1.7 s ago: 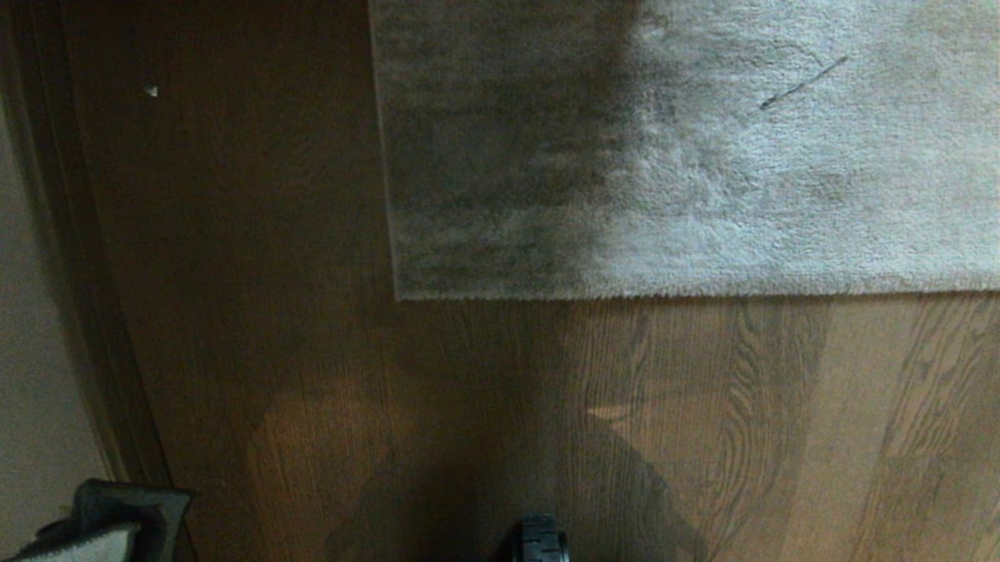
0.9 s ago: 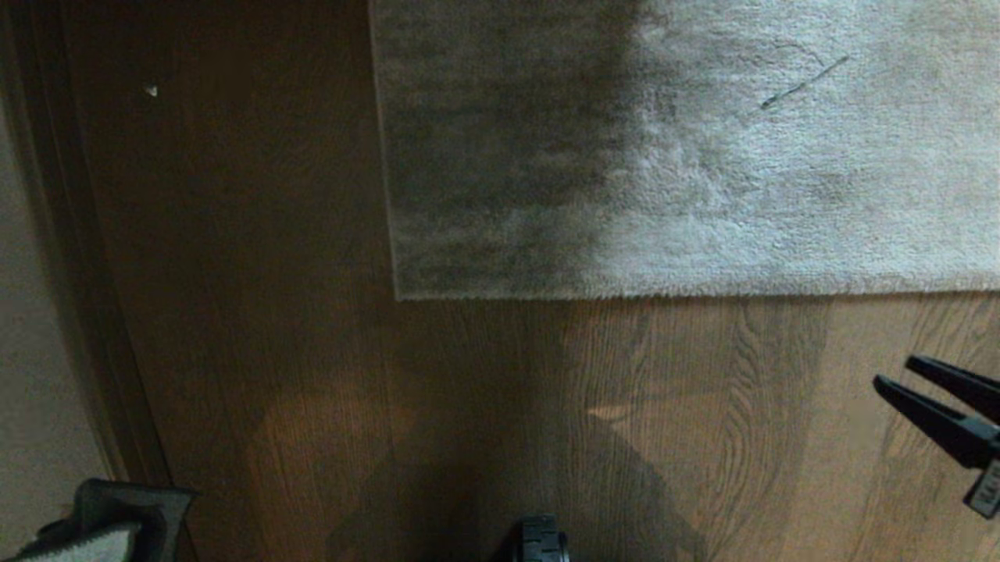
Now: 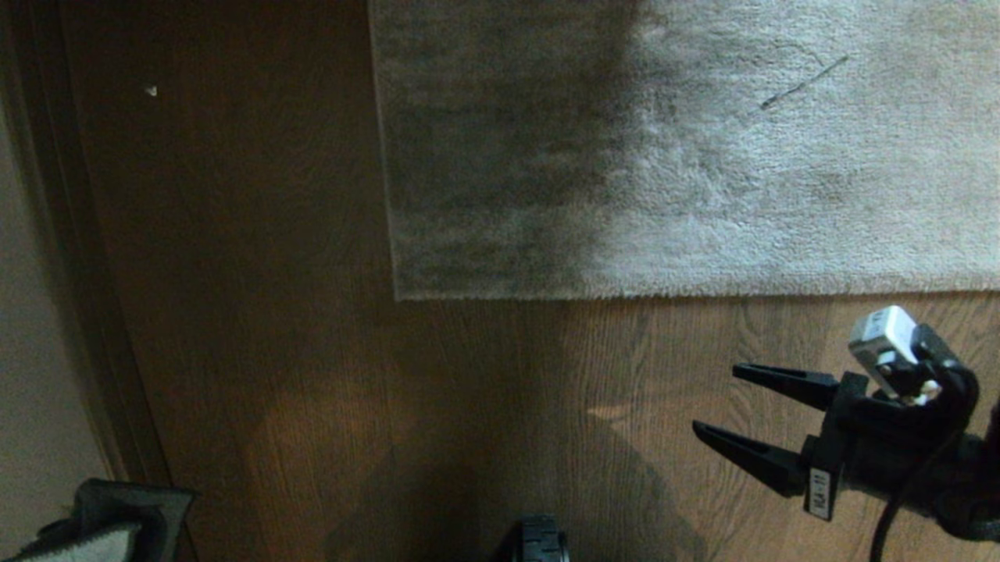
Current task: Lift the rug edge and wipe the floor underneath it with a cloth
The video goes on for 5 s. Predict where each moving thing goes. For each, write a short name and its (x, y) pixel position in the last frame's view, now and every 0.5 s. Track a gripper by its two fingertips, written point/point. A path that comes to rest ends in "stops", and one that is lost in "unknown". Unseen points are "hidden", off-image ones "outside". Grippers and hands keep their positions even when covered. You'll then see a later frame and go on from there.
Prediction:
robot's right gripper: (671, 426)/(711, 370) (633, 415)/(678, 373) (620, 390)/(669, 366) (610, 365)/(665, 356) (573, 365)/(632, 361) (569, 371)/(631, 370) (574, 365)/(636, 368) (573, 355)/(635, 359) (574, 339)/(636, 347) (572, 316)/(634, 329) (551, 286)/(610, 302)

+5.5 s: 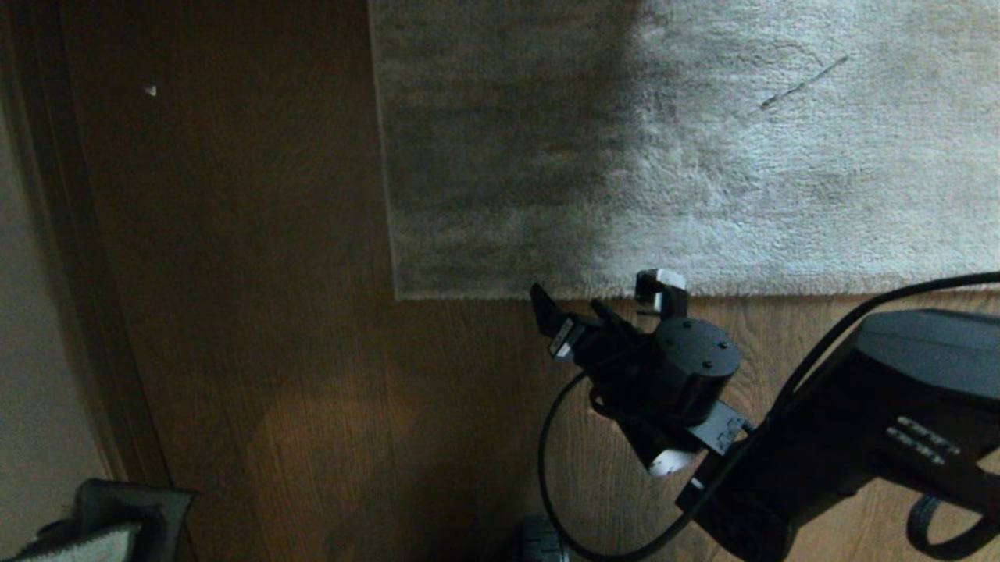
robot's right gripper: (517, 288)/(577, 303) (498, 300)/(559, 312) (489, 294)/(548, 307) (494, 281)/(551, 295) (506, 255)/(564, 271) (519, 239)/(578, 256) (530, 237)/(593, 254) (529, 244)/(594, 258) (533, 262)/(598, 273) (536, 280)/(601, 289) (537, 279)/(602, 288)

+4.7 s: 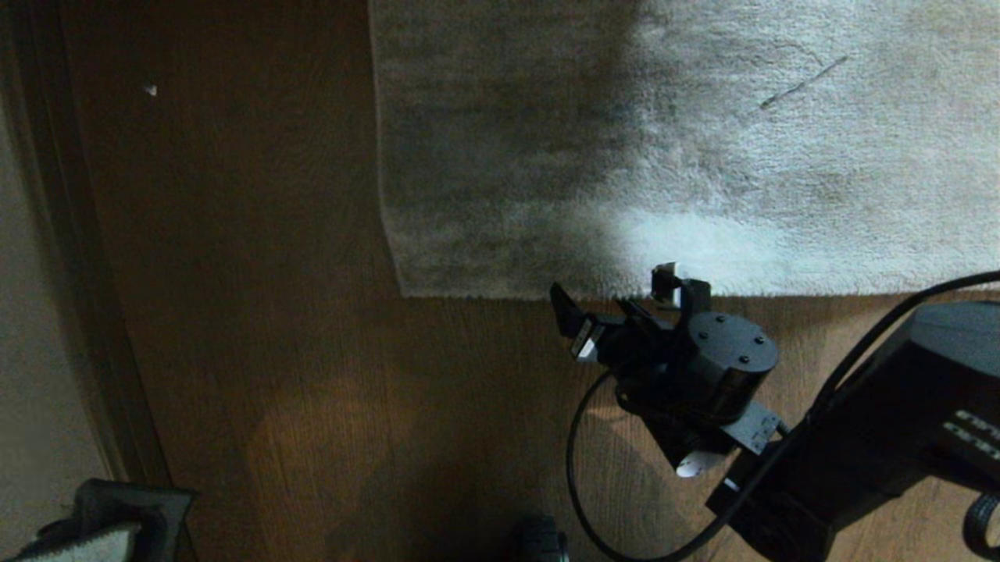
robot's right gripper: (537, 287)/(602, 295) (537, 260)/(603, 272) (533, 241)/(597, 258) (529, 235)/(592, 253) (518, 232)/(582, 250) (511, 232)/(575, 250) (499, 225)/(563, 244) (483, 214)/(548, 235) (472, 211)/(538, 232) stops

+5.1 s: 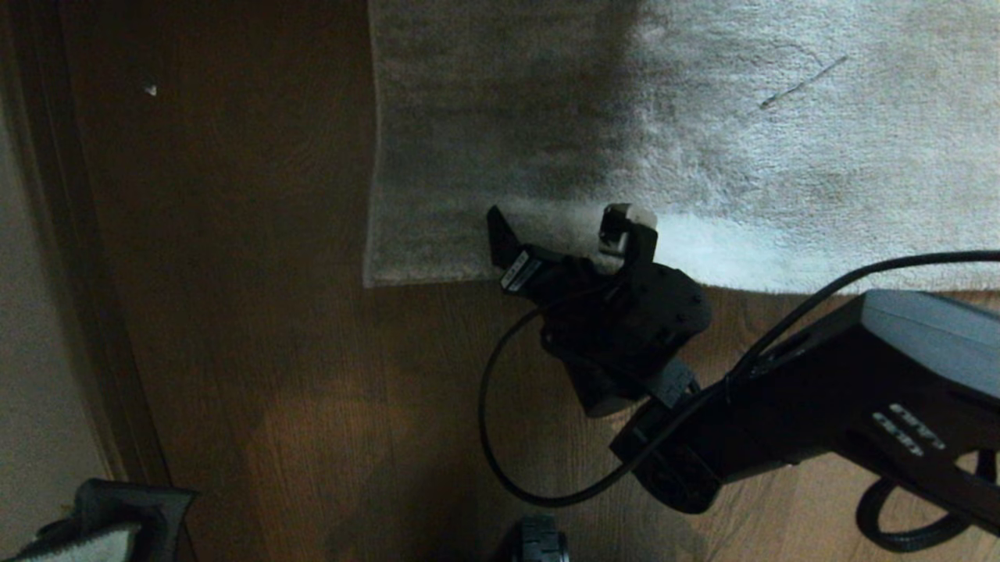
robot's right gripper: (474, 209)/(541, 230) (475, 194)/(539, 223) (449, 199)/(511, 232) (439, 210)/(503, 241) (443, 218)/(506, 248) (447, 214)/(510, 244) (448, 213)/(510, 244) (466, 227)/(496, 241) (477, 239)/(486, 243) (476, 240)/(485, 245) (479, 219)/(488, 225)

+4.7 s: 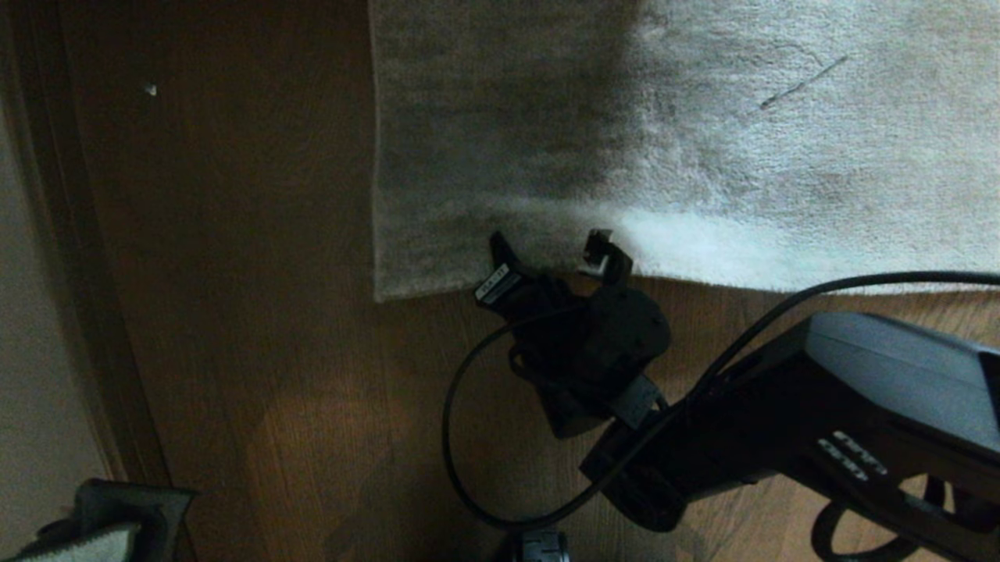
grey rug: (687, 142) (692, 137) (698, 130) (710, 127) (724, 125) (736, 123) (744, 122) (755, 120) (765, 119) (771, 119) (776, 119)
robot's right gripper: (477, 237)/(486, 241) (482, 210)/(490, 216) (495, 177)/(503, 185) (521, 143)/(528, 153) (561, 119)/(566, 129) (585, 103)/(590, 114) (606, 88)/(610, 100) (630, 80)/(633, 92) (647, 73)/(650, 86) (663, 61)/(665, 75) (671, 68)/(673, 81)

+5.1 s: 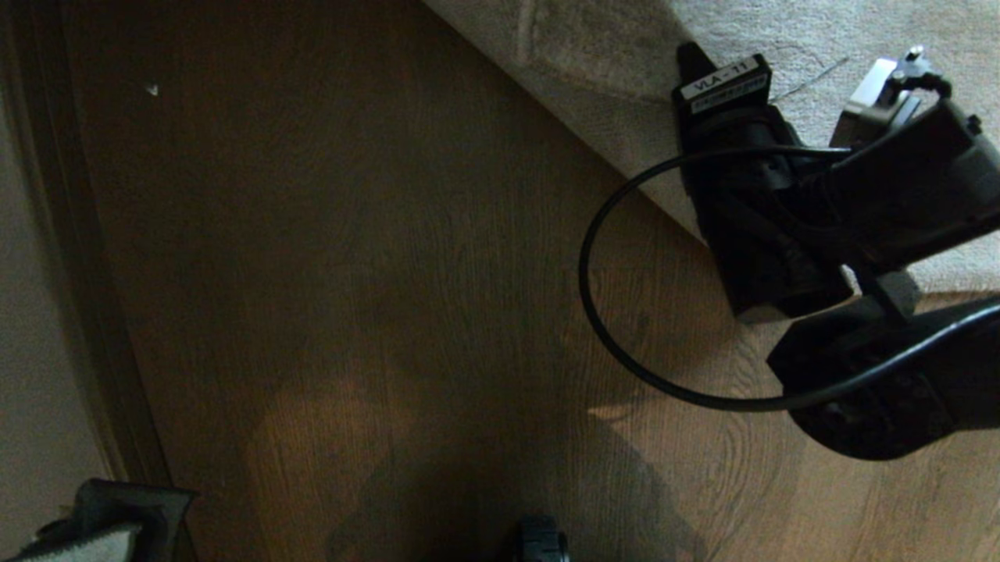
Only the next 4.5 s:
grey cleaning cloth: (97, 553) (73, 544) (72, 541) (77, 535) (83, 529) (103, 510) (161, 460) (272, 384) (373, 332) (455, 318)
robot's left gripper: outside outside outside outside outside (37, 552)/(41, 553) (112, 456)/(115, 458) (252, 367)/(255, 368) (363, 319)/(366, 320) (439, 314)/(442, 315)
robot's right gripper: (672, 68)/(674, 81) (670, 73)/(672, 87) (664, 79)/(667, 92) (661, 84)/(663, 96) (658, 87)/(661, 99) (663, 78)/(665, 91) (664, 76)/(666, 89) (657, 70)/(659, 83) (652, 76)/(654, 88) (665, 68)/(667, 81)

